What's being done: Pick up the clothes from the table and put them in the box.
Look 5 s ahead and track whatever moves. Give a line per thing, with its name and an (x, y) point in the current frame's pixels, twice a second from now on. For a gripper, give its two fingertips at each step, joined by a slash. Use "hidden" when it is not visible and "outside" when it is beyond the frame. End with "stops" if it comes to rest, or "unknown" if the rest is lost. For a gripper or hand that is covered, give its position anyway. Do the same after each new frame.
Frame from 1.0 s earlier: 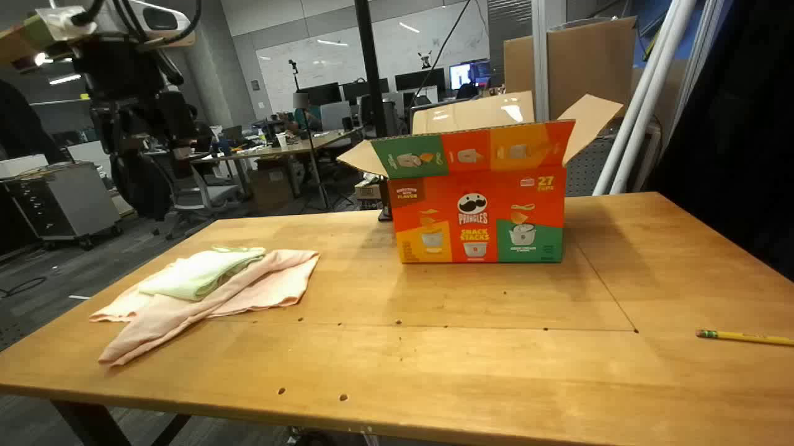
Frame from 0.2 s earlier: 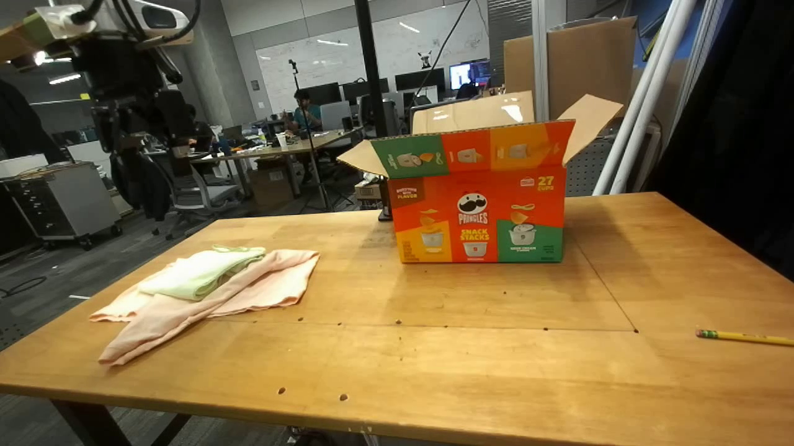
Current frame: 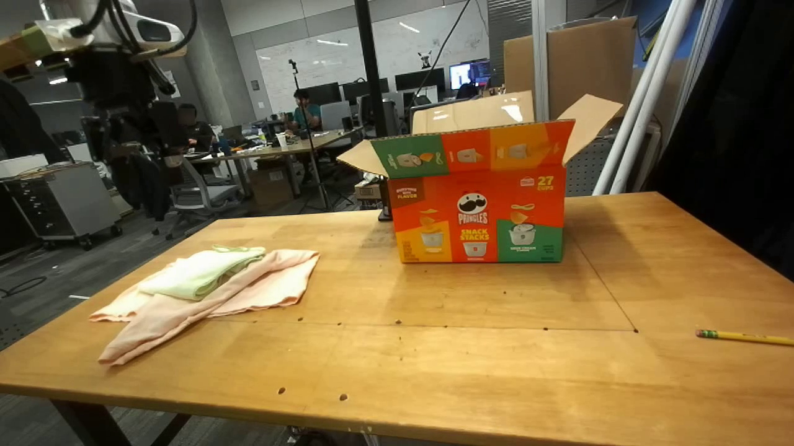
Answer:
light green cloth: (202, 273) (202, 273) (202, 273) (202, 273) (202, 273) (202, 273) (202, 273) (202, 273) (201, 274) (196, 274) (193, 248)
gripper: (176, 185)/(133, 191) (118, 220)/(69, 216) (128, 222)/(78, 220) (147, 216)/(93, 223) (189, 237)/(139, 245) (226, 258)/(179, 265) (231, 260)/(184, 267) (234, 275)/(187, 282) (231, 280)/(200, 284) (214, 282)/(205, 283) (198, 257)/(191, 258)

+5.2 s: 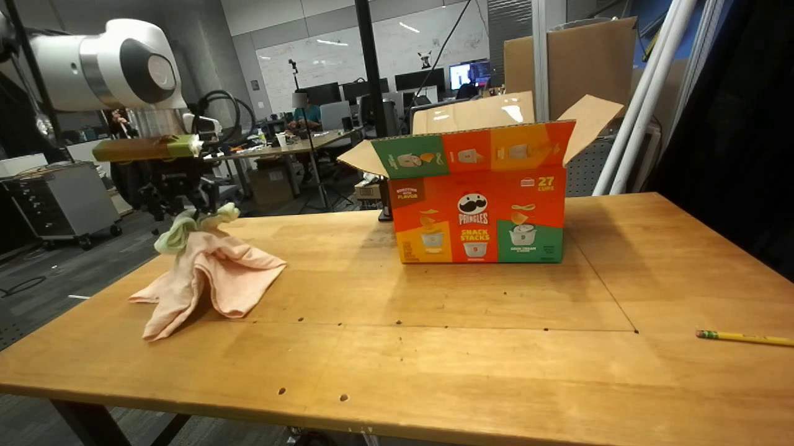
light green cloth: (193, 228) (208, 174) (234, 135) (251, 86) (269, 45) (309, 25) (349, 15) (387, 15) (396, 44) (397, 79) hidden
peach cloth: (206, 276) (224, 229) (248, 187) (267, 142) (286, 105) (327, 88) (366, 77) (402, 77) (404, 102) (396, 133) (400, 164)
gripper: (197, 232)/(189, 233) (207, 176)/(200, 177) (237, 143)/(231, 144) (249, 87)/(243, 88) (271, 49)/(265, 50) (313, 32)/(307, 33) (354, 15)/(348, 16) (393, 7)/(386, 10) (409, 33)/(403, 35) (400, 80)/(392, 81) (404, 85)/(387, 88)

